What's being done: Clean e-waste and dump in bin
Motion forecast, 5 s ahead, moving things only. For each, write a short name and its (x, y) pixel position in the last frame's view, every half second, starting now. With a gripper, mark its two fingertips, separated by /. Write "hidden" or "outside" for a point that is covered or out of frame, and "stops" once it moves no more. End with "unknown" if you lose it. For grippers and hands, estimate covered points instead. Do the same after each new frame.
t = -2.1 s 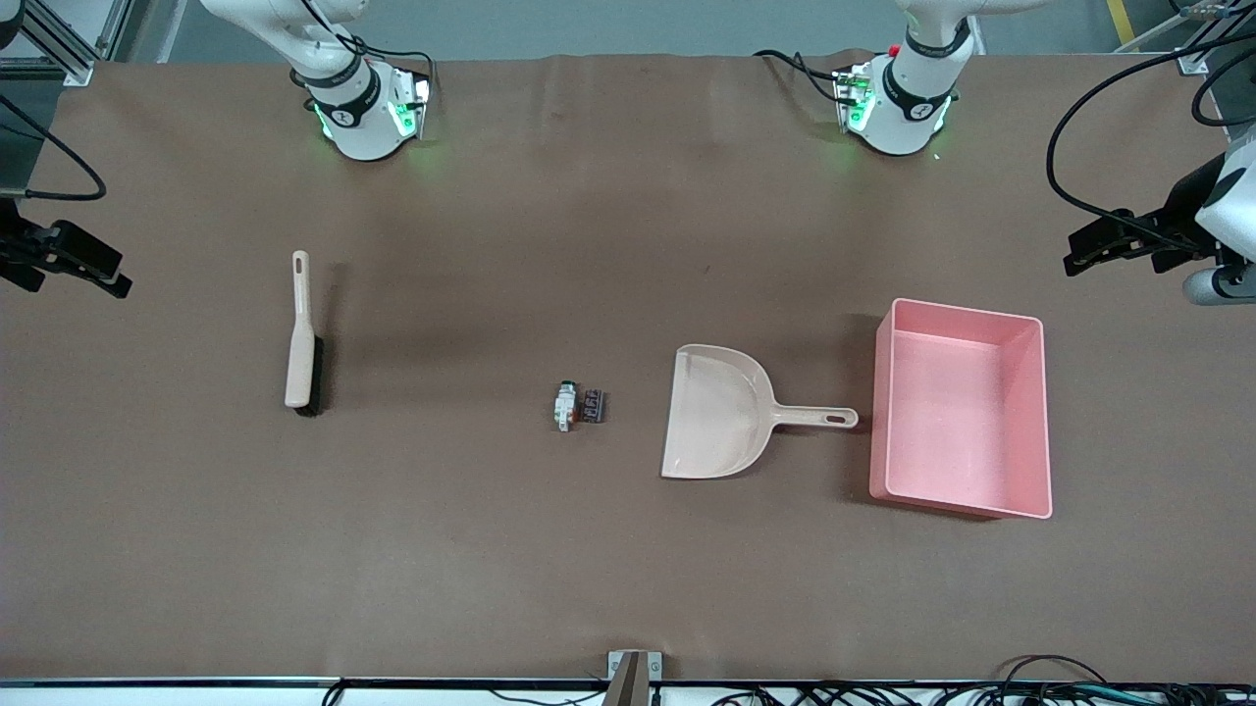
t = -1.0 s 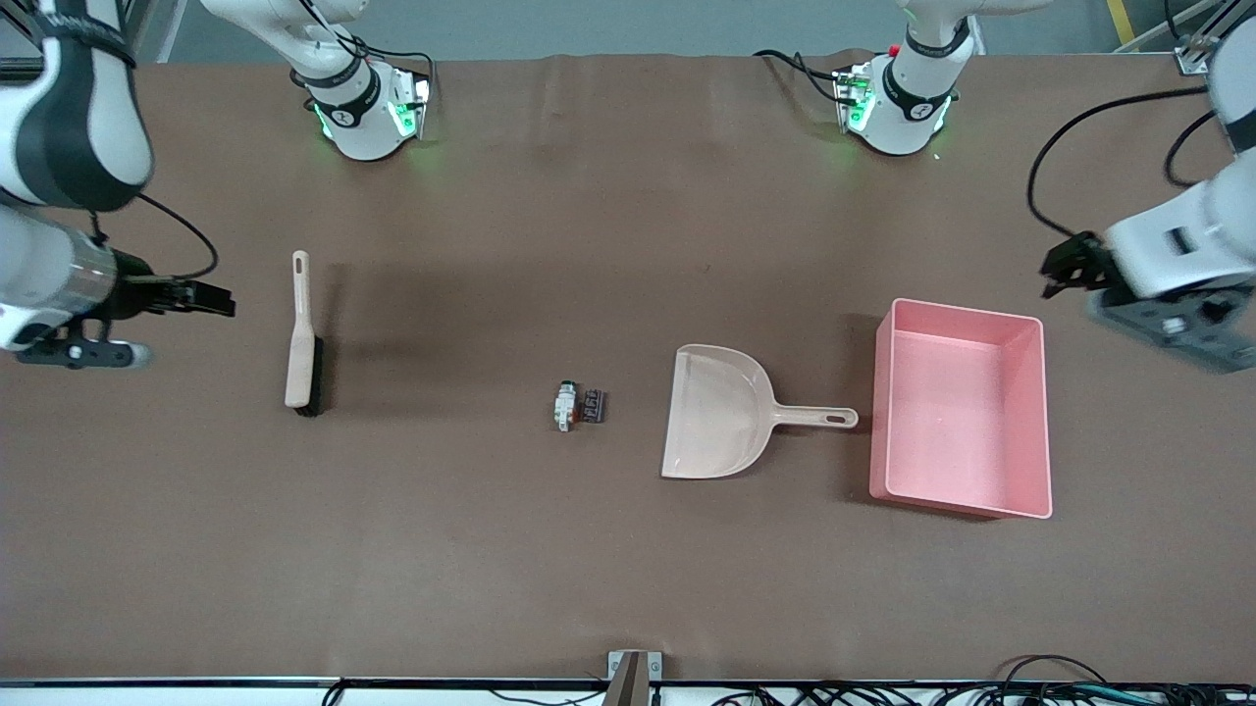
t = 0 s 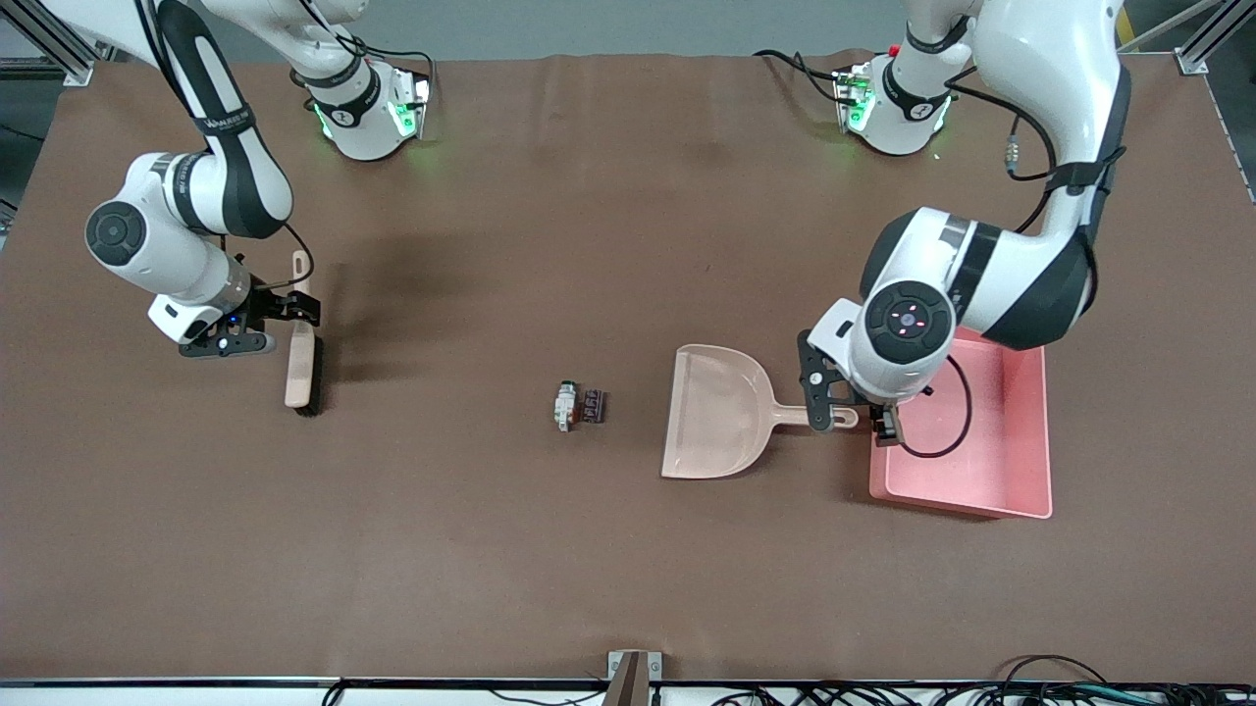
beige hand brush: (302, 343) (303, 343) (305, 343) (306, 343) (306, 343) (297, 358) (321, 361) (301, 361) (334, 361) (408, 367) (464, 375)
robot's left gripper: (868, 369)/(879, 427) (842, 376)/(846, 430) (818, 371)/(822, 423) (805, 377)/(809, 426) (804, 379)/(807, 428) (799, 386)/(802, 433) (794, 396)/(796, 442) (787, 398)/(788, 438) (782, 394)/(784, 434) stops
robot's right gripper: (262, 326)/(313, 321) (265, 327)/(310, 322) (282, 325)/(316, 323) (301, 325)/(316, 324) (301, 325)/(316, 324) (287, 339)/(303, 338) (312, 343)/(329, 343) (294, 340)/(310, 340) (323, 341)/(339, 341) (400, 350)/(416, 351) (490, 360)/(504, 362)

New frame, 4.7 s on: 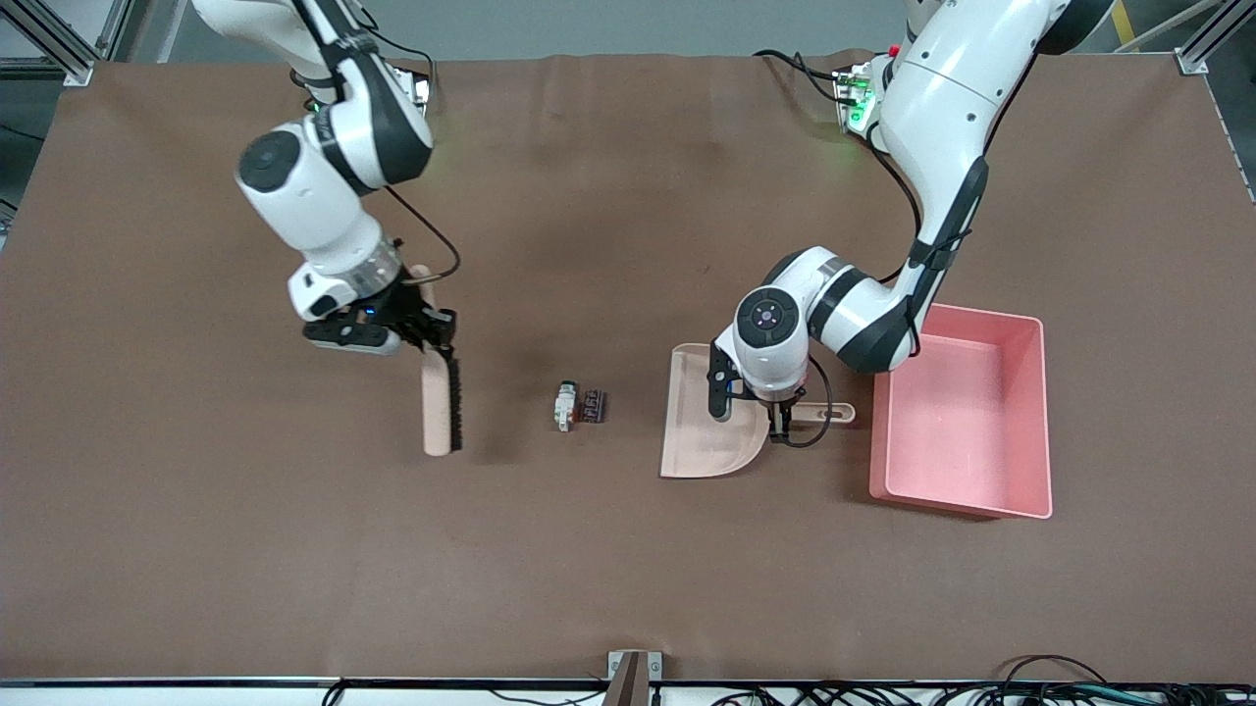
beige hand brush: (436, 371) (476, 377) (517, 384) (527, 378) (541, 369) (568, 368) (598, 368) (635, 364) (668, 359) (652, 373) (561, 414)
grey switch component with green and orange parts: (565, 406) (565, 406) (565, 406) (565, 406) (565, 406) (584, 409) (611, 411) (648, 409) (686, 410) stops
black capacitor: (593, 406) (593, 406) (593, 406) (593, 406) (593, 406) (608, 408) (631, 410) (667, 413) (716, 419) (746, 425) (745, 426)
robot's right gripper: (431, 354)/(447, 355) (503, 363)/(517, 364) (520, 368)/(534, 369) (522, 358)/(536, 360) (542, 346)/(556, 347) (573, 345)/(587, 347) (599, 346)/(612, 348) (633, 343)/(646, 344) (674, 335)/(689, 334) (660, 345)/(675, 345) (563, 392)/(579, 393)

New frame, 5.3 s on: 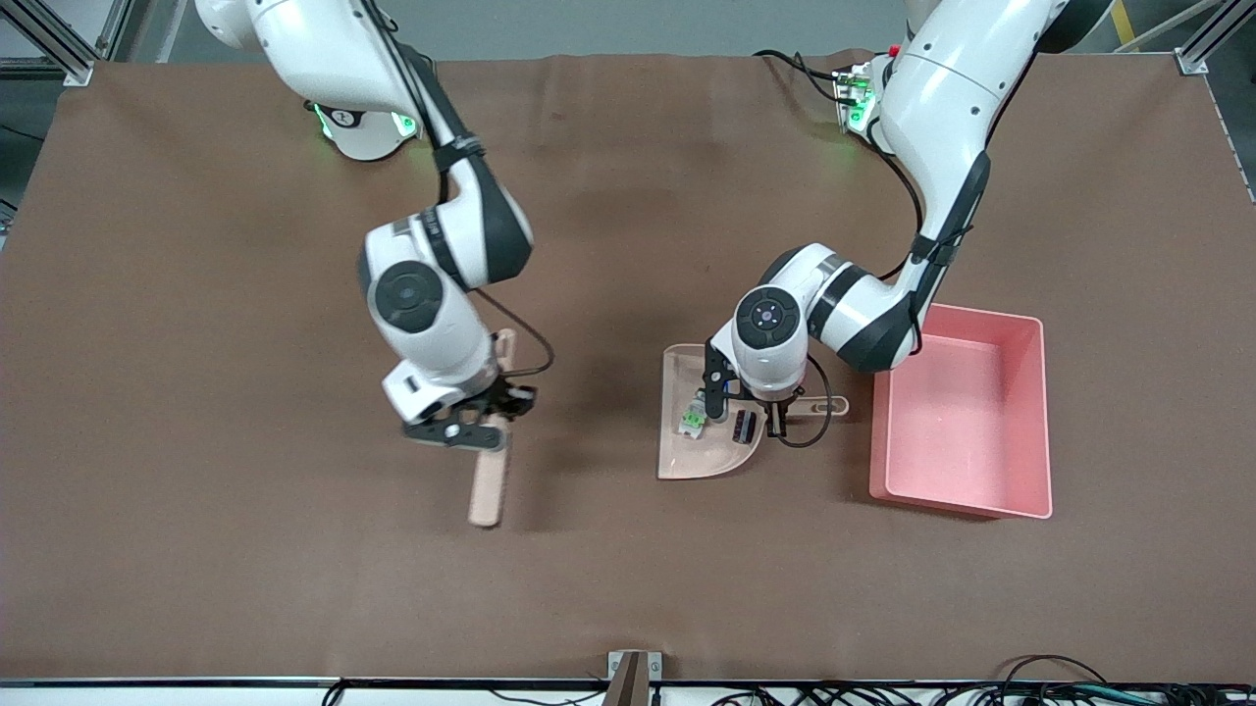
beige hand brush: (494, 439) (352, 454) (322, 437) (298, 418) (280, 401) (286, 392) (291, 389) stops
beige dustpan: (722, 410) (722, 412) (728, 411) (734, 409) (751, 404) (827, 376) (922, 345) (1001, 340) (1047, 367) (1053, 384) (1044, 388)
grey switch component with green and orange parts: (693, 416) (693, 418) (699, 417) (705, 416) (720, 411) (789, 379) (877, 348) (951, 344) (993, 371) (994, 390) (928, 416)
black capacitor: (744, 426) (744, 427) (749, 424) (755, 421) (767, 414) (819, 385) (900, 356) (974, 354) (1017, 380) (1019, 397) (952, 401)
robot's left gripper: (775, 401)/(776, 420) (775, 401)/(776, 420) (771, 401)/(773, 420) (772, 405)/(776, 424) (809, 385)/(813, 406) (881, 368)/(882, 389) (988, 334)/(989, 355) (1097, 333)/(1099, 354) (1124, 362)/(1128, 383) (1139, 371)/(1144, 393) (1109, 366)/(1113, 389)
robot's right gripper: (492, 414)/(509, 416) (352, 428)/(369, 429) (270, 427)/(286, 427) (276, 404)/(290, 405) (282, 373)/(296, 374) (290, 366)/(304, 368) (290, 365)/(304, 367) (287, 365)/(306, 367) (276, 363)/(317, 366) (242, 372)/(292, 371) (176, 368)/(233, 363)

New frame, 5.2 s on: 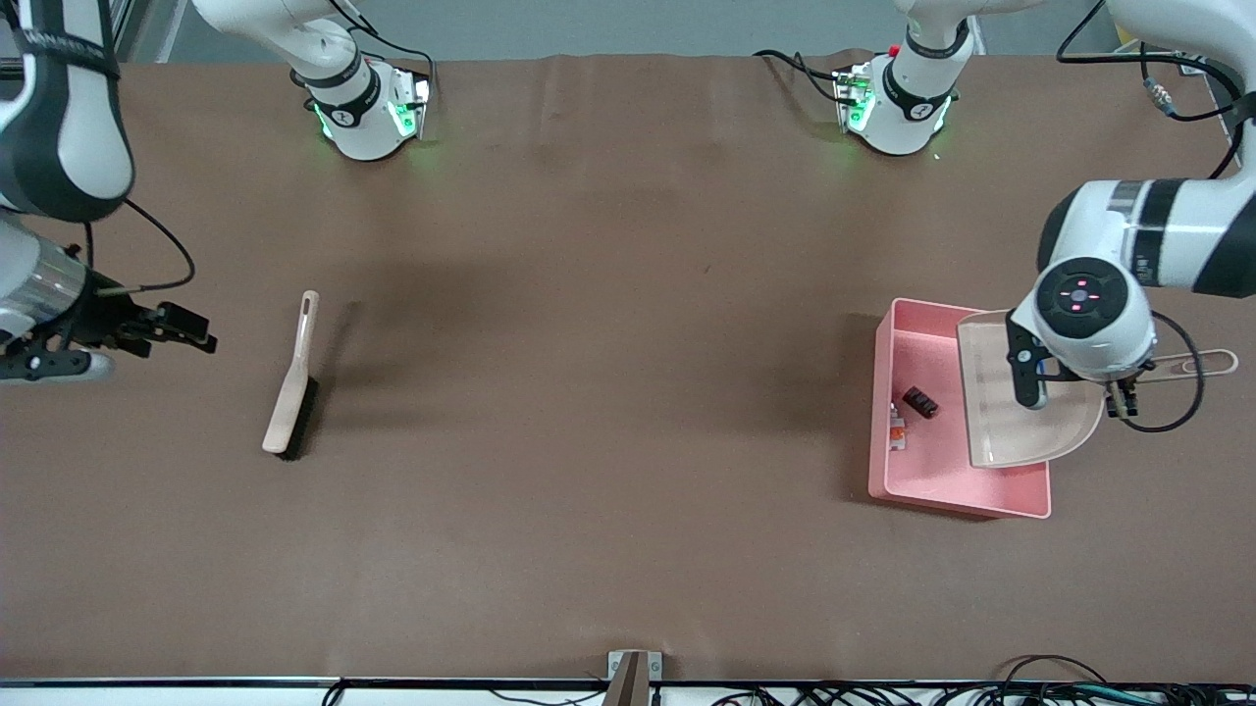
beige dustpan: (1042, 388) (1031, 407) (826, 398) (731, 407) (714, 410) (696, 409) stops
black capacitor: (920, 402) (932, 384) hidden (962, 350) (966, 347) (966, 347) (966, 347) hidden hidden (966, 347) (966, 347)
robot's left gripper: (1117, 365)/(1121, 388) (1115, 381)/(1123, 405) (879, 386)/(881, 408) (787, 399)/(786, 419) (769, 399)/(770, 418) (748, 393)/(749, 412) (736, 398)/(740, 427) (861, 421)/(903, 476) (1025, 397)/(1104, 426) (1056, 356)/(1139, 362) (1042, 334)/(1121, 337)
robot's right gripper: (151, 352)/(212, 347) (91, 313)/(159, 308) (39, 299)/(118, 296) (10, 276)/(93, 275) outside/(74, 266) outside/(79, 267) (1, 272)/(87, 272) stops

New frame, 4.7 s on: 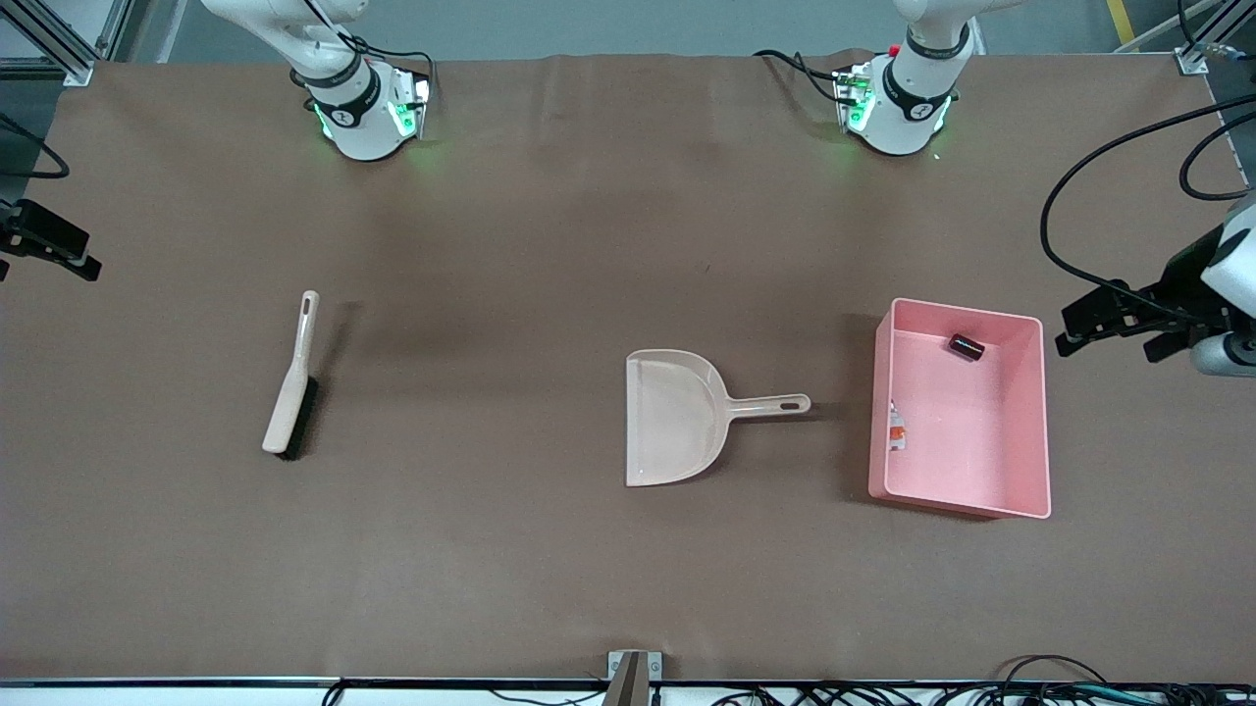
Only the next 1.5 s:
robot's left gripper: (1061, 351)/(1142, 356) (1052, 326)/(1129, 327) (1090, 304)/(1173, 303) (1086, 302)/(1169, 299)

